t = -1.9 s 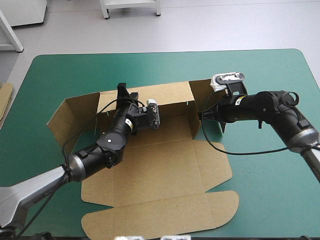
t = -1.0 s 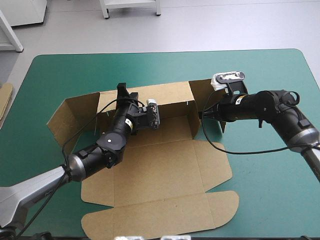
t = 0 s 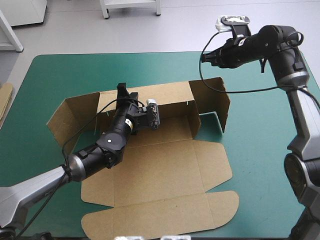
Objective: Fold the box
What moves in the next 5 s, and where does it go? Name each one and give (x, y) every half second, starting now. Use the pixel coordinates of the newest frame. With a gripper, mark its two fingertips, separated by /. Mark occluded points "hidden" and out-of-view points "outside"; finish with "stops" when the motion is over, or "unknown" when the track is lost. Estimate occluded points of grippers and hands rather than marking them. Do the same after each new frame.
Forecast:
right gripper: (204, 58)/(205, 61) (207, 67)/(209, 71) (209, 72)/(210, 75) (210, 76)/(212, 79) (211, 80)/(213, 83) (211, 82)/(213, 86) (211, 90)/(212, 93) (211, 100)/(212, 103) (211, 108)/(211, 111) (208, 114)/(208, 118) (201, 119)/(202, 122)

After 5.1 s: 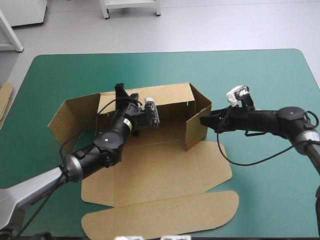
brown cardboard box: (150, 160) (148, 161) (147, 161) (147, 161) (147, 160) (146, 159) (145, 157) (144, 156) (142, 153) (140, 151) (140, 151)
left gripper: (130, 98)/(130, 104) (129, 98)/(130, 103) (129, 97)/(130, 103) (129, 97)/(130, 103) (130, 97)/(130, 102) (127, 96)/(128, 101) (125, 94)/(126, 100) (122, 94)/(124, 99) (119, 94)/(121, 99) (115, 93)/(117, 99) (114, 94)/(117, 99)
right gripper: (200, 119)/(201, 122) (185, 127)/(185, 131) (180, 128)/(181, 131) (179, 126)/(180, 129) (179, 121)/(180, 124) (177, 116)/(178, 119) (176, 113)/(177, 116) (172, 109)/(173, 112) (168, 106)/(169, 109) (164, 102)/(166, 104) (167, 102)/(171, 100)

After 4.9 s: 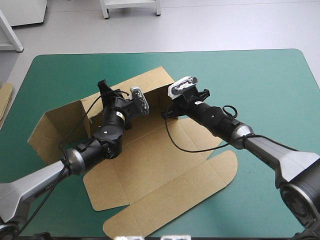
brown cardboard box: (140, 151) (141, 151) (142, 151) (141, 152) (142, 155) (159, 165) (167, 162) (170, 156) (172, 156) stops
left gripper: (114, 94)/(117, 99) (114, 94)/(117, 99) (117, 94)/(126, 110) (127, 101)/(138, 118) (99, 94)/(115, 106) (76, 91)/(83, 96) (60, 91)/(62, 93) (55, 92)/(57, 94) (59, 91)/(60, 94) (62, 90)/(63, 93) (63, 90)/(64, 93)
right gripper: (167, 102)/(171, 100) (167, 102)/(171, 100) (167, 102)/(172, 100) (168, 102)/(173, 99) (177, 103)/(180, 100) (196, 110)/(201, 108) (207, 105)/(214, 103) (210, 96)/(217, 95) (206, 93)/(212, 92) (202, 91)/(208, 90) (199, 96)/(206, 94)

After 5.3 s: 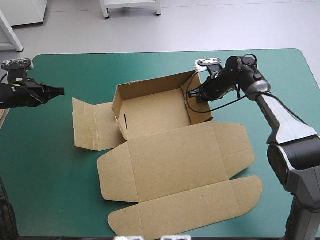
brown cardboard box: (172, 155) (171, 153) (171, 152) (171, 152) (172, 155) (177, 145) (185, 116) (177, 98) (167, 101) (171, 108) (177, 113)
left gripper: (63, 90)/(64, 93) (64, 91)/(64, 94) (65, 91)/(65, 94) (66, 91)/(66, 94) (66, 91)/(67, 94) (67, 92)/(67, 95) (70, 93)/(71, 96) (85, 92)/(85, 95) (101, 83)/(101, 86) (112, 79)/(112, 83) (117, 75)/(117, 79)
right gripper: (198, 101)/(206, 98) (196, 80)/(205, 79) (197, 89)/(210, 87) (196, 100)/(211, 97) (198, 105)/(208, 103) (208, 97)/(214, 95) (226, 74)/(232, 72) (232, 56)/(238, 55) (225, 57)/(231, 56) (219, 62)/(225, 61) (218, 67)/(224, 66)

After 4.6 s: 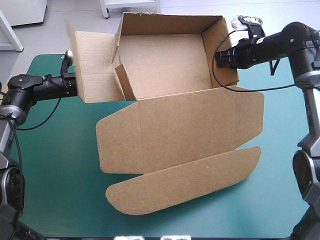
brown cardboard box: (175, 109) (178, 114) (181, 120) (183, 125) (182, 124) (178, 126) (172, 127) (169, 127) (166, 126) (169, 125) (172, 129)
left gripper: (112, 79)/(112, 83) (118, 74)/(118, 78) (124, 69)/(124, 73) (130, 64)/(130, 67) (136, 65)/(136, 68) (136, 68)/(136, 72) (127, 75)/(127, 78) (128, 81)/(125, 84) (123, 81)/(113, 84) (123, 80)/(114, 83) (123, 87)/(115, 88)
right gripper: (218, 64)/(225, 62) (217, 68)/(224, 66) (216, 72)/(223, 70) (215, 75)/(222, 74) (215, 77)/(221, 76) (209, 80)/(215, 78) (204, 81)/(210, 79) (200, 81)/(206, 79) (198, 81)/(205, 79) (201, 81)/(207, 79) (202, 83)/(209, 82)

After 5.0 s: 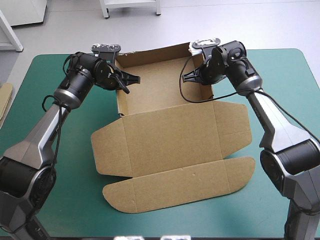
brown cardboard box: (173, 129) (171, 133) (170, 137) (167, 143) (165, 148) (165, 148) stops
left gripper: (123, 87)/(115, 89) (123, 88)/(116, 89) (123, 90)/(117, 91) (123, 97)/(117, 98) (122, 103)/(116, 103) (126, 103)/(113, 103) (130, 101)/(111, 99) (134, 91)/(112, 91) (132, 76)/(121, 78) (130, 91)/(120, 98) (117, 100)/(114, 115)
right gripper: (202, 83)/(209, 82) (202, 87)/(209, 86) (202, 92)/(208, 90) (199, 98)/(205, 96) (196, 104)/(202, 102) (196, 104)/(203, 103) (192, 101)/(204, 99) (184, 94)/(205, 90) (189, 79)/(209, 76) (193, 80)/(213, 76) (194, 87)/(213, 83)

